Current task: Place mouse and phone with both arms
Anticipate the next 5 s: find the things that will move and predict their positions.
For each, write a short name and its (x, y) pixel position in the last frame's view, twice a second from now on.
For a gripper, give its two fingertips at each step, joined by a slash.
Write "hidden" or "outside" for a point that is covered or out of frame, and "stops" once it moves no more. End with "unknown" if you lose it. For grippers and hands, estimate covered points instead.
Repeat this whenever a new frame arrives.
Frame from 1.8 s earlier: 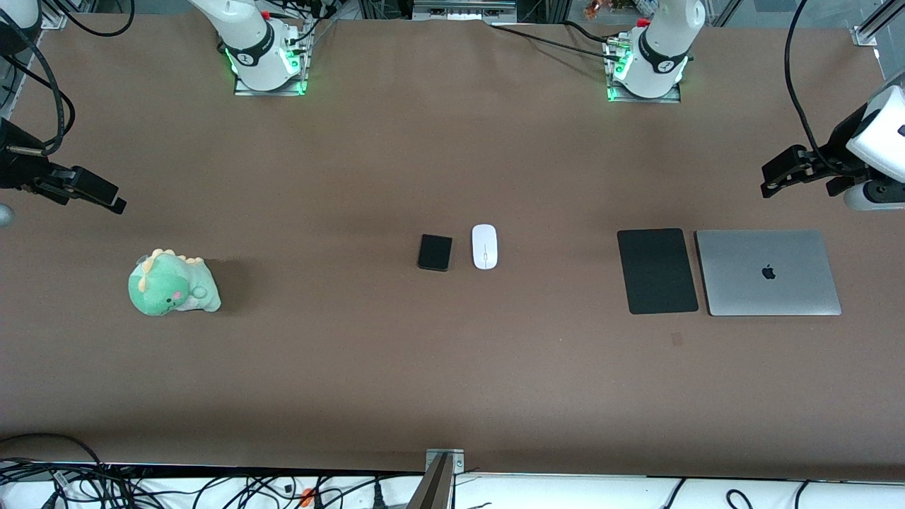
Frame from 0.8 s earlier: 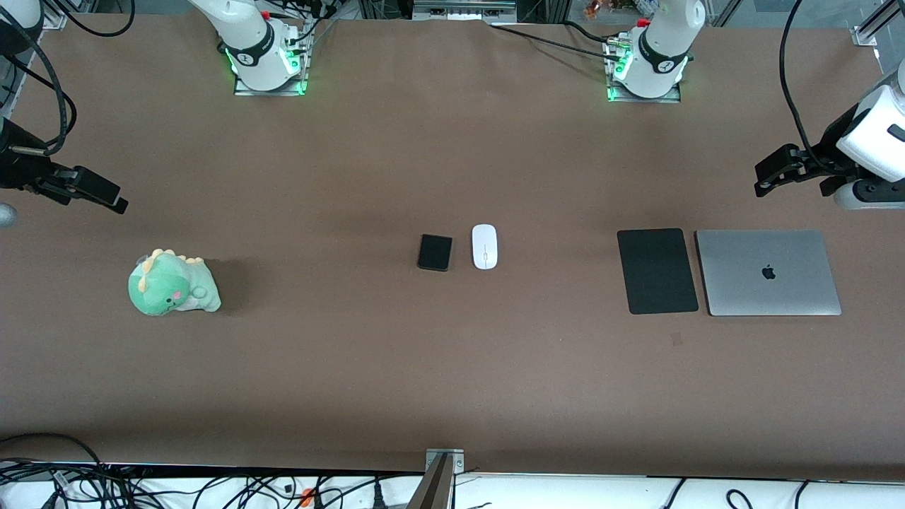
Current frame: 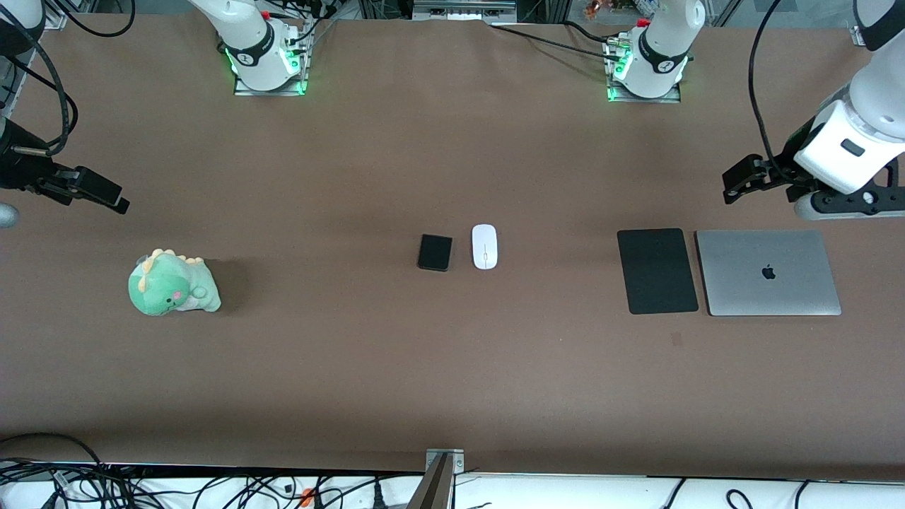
robot's left gripper: (729, 197)/(787, 195) (712, 203)/(769, 201) (623, 221)/(675, 218) (545, 230)/(592, 222) (493, 246)/(534, 233) (471, 243)/(509, 230) (470, 250)/(506, 240) (466, 251)/(502, 242) (469, 251)/(504, 243) (469, 251)/(503, 243) (474, 255)/(497, 250)
robot's right gripper: (74, 201)/(124, 209) (78, 201)/(128, 209) (113, 211)/(162, 216) (138, 215)/(187, 220) stops

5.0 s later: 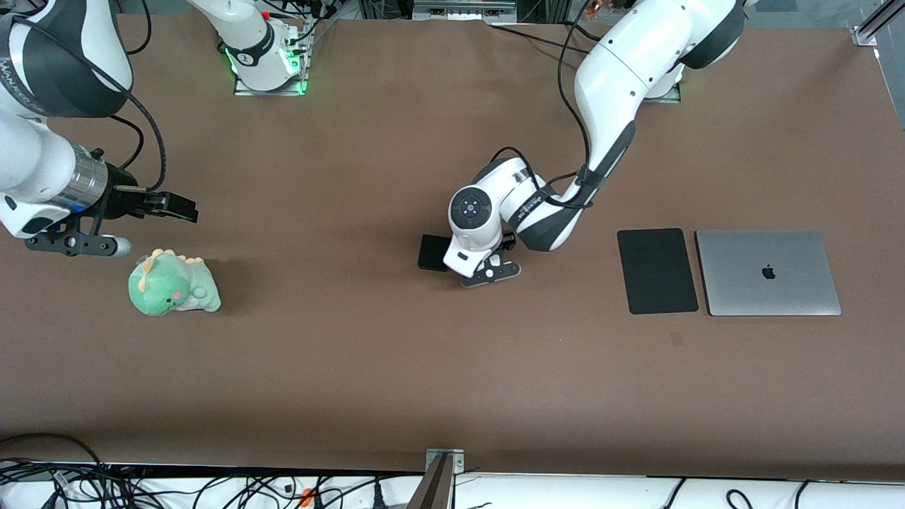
white computer mouse: hidden hidden (642, 263) (656, 266) stops
small black phone: (436, 253) (436, 253) (436, 253) (436, 253) (436, 253) (436, 253) (436, 253) (435, 254) (434, 257) (432, 260) (408, 270)
robot's left gripper: (475, 257)/(497, 251) (533, 274)/(557, 264) (611, 275)/(637, 265) (655, 279)/(681, 273) (657, 274)/(681, 270) (650, 269)/(674, 266) (648, 270)/(675, 267) (667, 287)/(708, 280) (728, 287)/(778, 274) (756, 261)/(812, 245) (761, 231)/(818, 214)
robot's right gripper: (145, 213)/(193, 217) (146, 211)/(194, 215) (173, 209)/(220, 217) (273, 241)/(316, 250) (361, 260)/(399, 268) (383, 265)/(421, 273) (404, 262)/(440, 270) (415, 262)/(451, 270) (422, 265)/(451, 272) (421, 266)/(450, 272) (382, 286)/(413, 290)

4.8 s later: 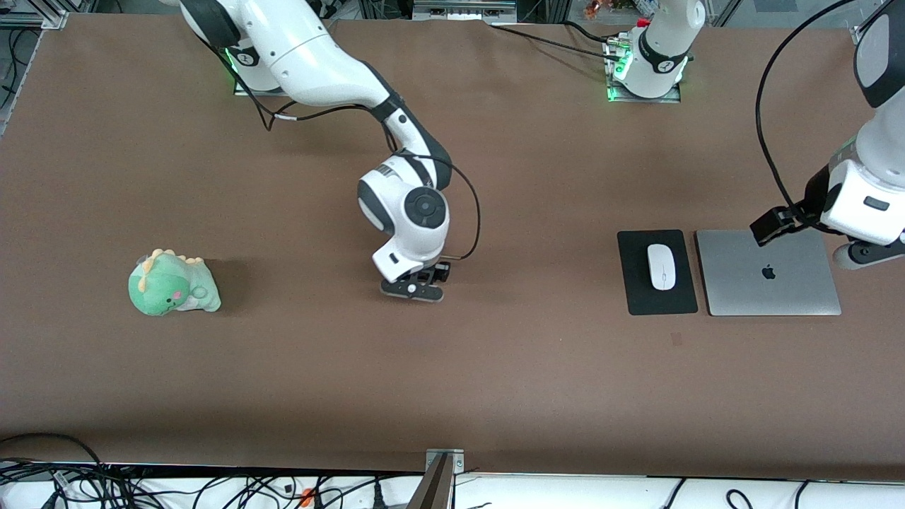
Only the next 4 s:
small black phone: (431, 262) (359, 287) (281, 290) (269, 285) (257, 281) stops
robot's left gripper: (760, 239)/(816, 222) (763, 218)/(820, 201) (761, 208)/(819, 190) (753, 199)/(811, 184) (762, 179)/(824, 170) (765, 167)/(826, 158) stops
robot's right gripper: (398, 276)/(428, 281) (333, 298)/(367, 299) (262, 308)/(295, 308) (238, 298)/(268, 299) (238, 296)/(269, 297) (236, 295)/(273, 297) (221, 299)/(259, 304) (182, 284)/(225, 287) (110, 221)/(159, 226)

